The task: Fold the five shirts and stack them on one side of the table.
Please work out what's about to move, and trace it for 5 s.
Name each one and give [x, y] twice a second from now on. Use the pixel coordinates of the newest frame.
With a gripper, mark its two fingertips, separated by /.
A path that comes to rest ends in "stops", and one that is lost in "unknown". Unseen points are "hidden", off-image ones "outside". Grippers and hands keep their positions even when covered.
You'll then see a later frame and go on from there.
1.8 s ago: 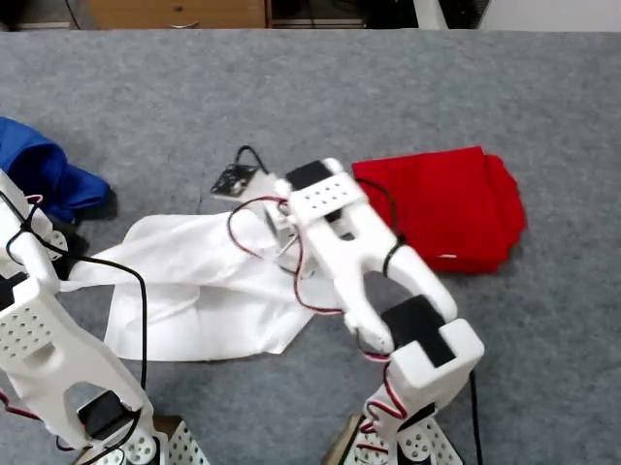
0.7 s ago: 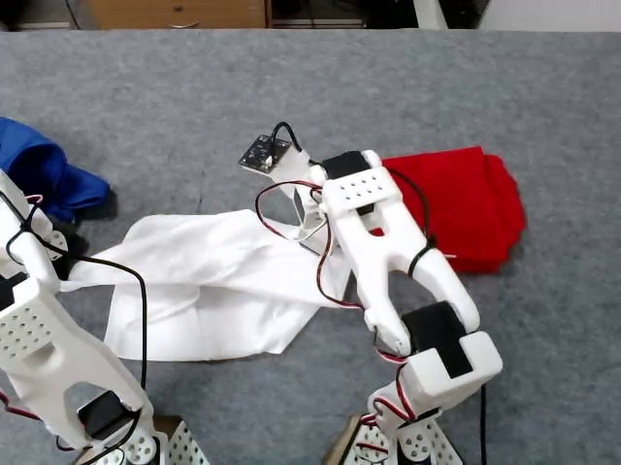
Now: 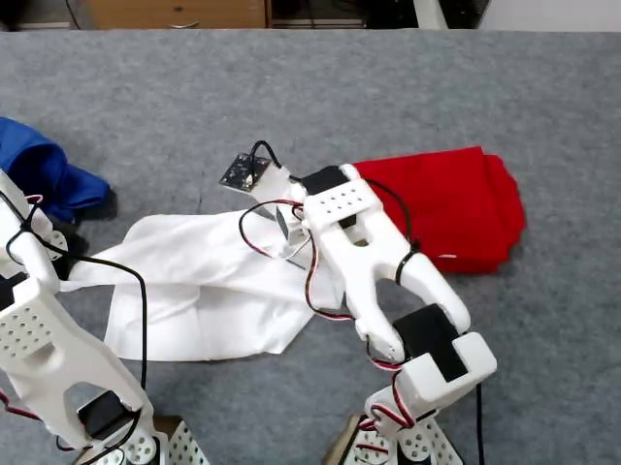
right gripper: [340, 289]/[353, 270] [343, 288]/[348, 281] [336, 263]/[342, 257] [329, 259]/[339, 250] [323, 267]/[338, 254] [317, 276]/[336, 259] [321, 271]/[341, 254] [333, 261]/[346, 250] [334, 250]/[344, 241] [328, 232]/[344, 219] [326, 261]/[349, 246]

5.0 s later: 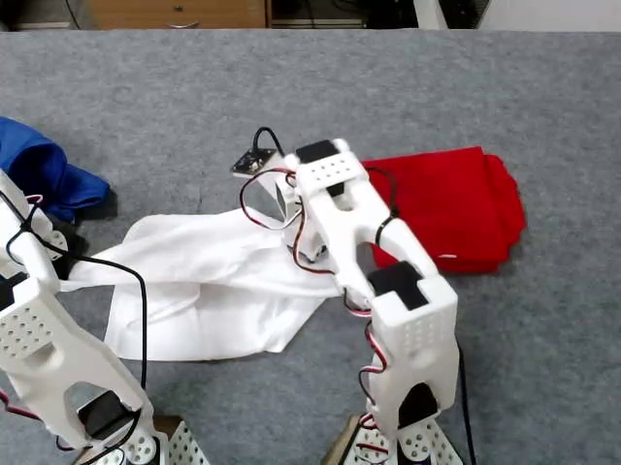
white printed T-shirt: [212, 280] [212, 280] [212, 277] [213, 271] [213, 265] stops
right gripper: [326, 261]/[349, 245] [329, 262]/[341, 252] [337, 227]/[342, 222] [336, 194]/[349, 185] [328, 173]/[352, 159] [304, 194]/[327, 180] [285, 192]/[309, 177] [277, 193]/[301, 179] [277, 207]/[294, 195] [279, 204]/[288, 197] [282, 196]/[296, 187]

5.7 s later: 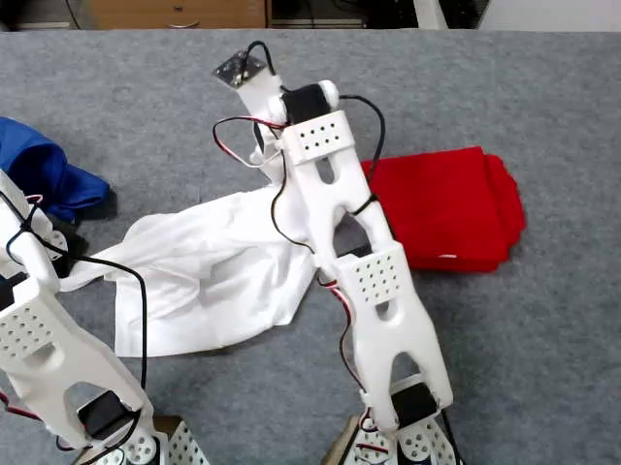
white printed T-shirt: [213, 265] [213, 265] [213, 265] [213, 265] [213, 265] [216, 257] [216, 246] [215, 244] [218, 242] [230, 220] [243, 198]
left gripper: [52, 289]/[56, 285] [52, 289]/[56, 285] [52, 289]/[56, 285] [52, 289]/[56, 285] [52, 289]/[56, 285] [47, 275]/[52, 270] [26, 255]/[31, 250] [8, 253]/[13, 248] [2, 268]/[7, 264] outside outside
right gripper: [285, 185]/[308, 171] [288, 191]/[309, 178] [291, 197]/[310, 185] [294, 202]/[309, 192] [295, 199]/[302, 194] [297, 166]/[303, 162] [325, 141]/[330, 136] [355, 145]/[362, 140] [378, 147]/[386, 142] [394, 86]/[405, 83] [411, 25]/[423, 24]

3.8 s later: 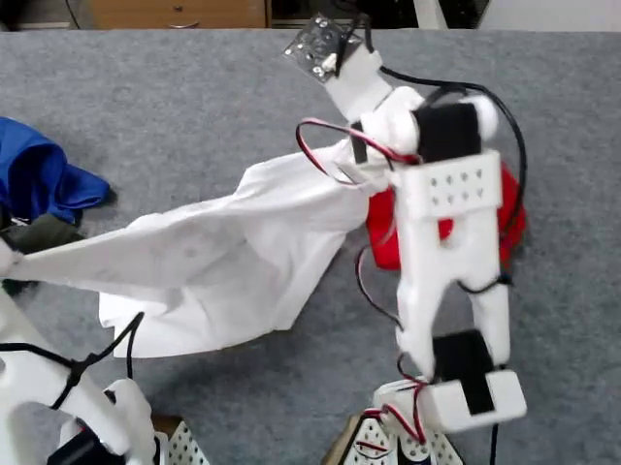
white printed T-shirt: [213, 251] [226, 229] [238, 207] [245, 188] [231, 181] [217, 175] [207, 173] [213, 194] [219, 226] [211, 239] [212, 243]
left gripper: [2, 268]/[7, 264] outside outside outside outside outside [5, 129]/[11, 125] [20, 183]/[26, 179] [33, 236]/[39, 232] [53, 282]/[59, 279] [63, 307]/[69, 304]
right gripper: [372, 171]/[378, 166] [388, 110]/[397, 107] [404, 49]/[416, 47] [409, 0]/[422, 0] [365, 2]/[376, 0] [321, 4]/[330, 1] [291, 10]/[298, 6] [313, 42]/[320, 37] [327, 117]/[334, 111] [333, 219]/[339, 214] [341, 281]/[347, 275]

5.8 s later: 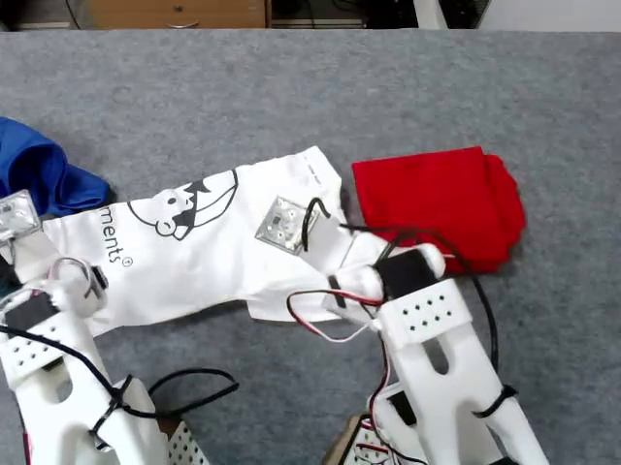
white printed T-shirt: [213, 245] [213, 245] [213, 245] [209, 239] [206, 233] stops
left gripper: [53, 315]/[83, 303] [34, 265]/[66, 254] [47, 244]/[78, 232] [46, 231]/[71, 221] [45, 218]/[65, 210] [48, 245]/[69, 236] [52, 256]/[73, 247] stops
right gripper: [337, 298]/[360, 274] [327, 233]/[350, 211] [305, 205]/[327, 186] [303, 189]/[324, 171] [302, 172]/[322, 155] [281, 203]/[299, 185] [276, 256]/[295, 238] [275, 303]/[293, 282] [285, 312]/[301, 289] [303, 311]/[317, 287] [297, 324]/[309, 305]

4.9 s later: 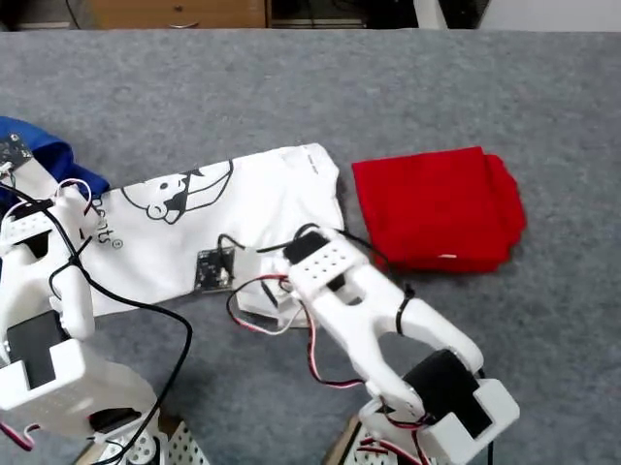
white printed T-shirt: [206, 232] [206, 232] [206, 232] [204, 230] [201, 228] [199, 225] [198, 223] [199, 225] [200, 226] [199, 225] [196, 222]
right gripper: [299, 325]/[312, 303] [289, 323]/[295, 314] [284, 308]/[289, 302] [284, 283]/[289, 278] [283, 255]/[288, 249] [276, 225]/[282, 216] [275, 212]/[284, 200] [285, 225]/[297, 208] [291, 269]/[303, 251] [282, 277]/[292, 261] [263, 243]/[272, 229]

